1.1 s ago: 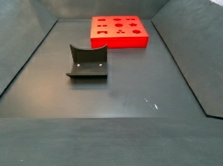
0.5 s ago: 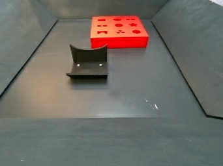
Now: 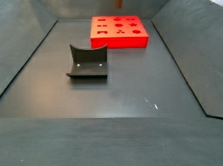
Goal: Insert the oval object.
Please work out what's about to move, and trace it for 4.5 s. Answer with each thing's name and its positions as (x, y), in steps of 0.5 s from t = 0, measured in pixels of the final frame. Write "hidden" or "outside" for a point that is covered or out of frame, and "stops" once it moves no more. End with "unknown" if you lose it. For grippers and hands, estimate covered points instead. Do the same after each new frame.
brown oval peg: (118, 3) (116, 5) (113, 7) (113, 8) (114, 9) (116, 9) (117, 9) stops

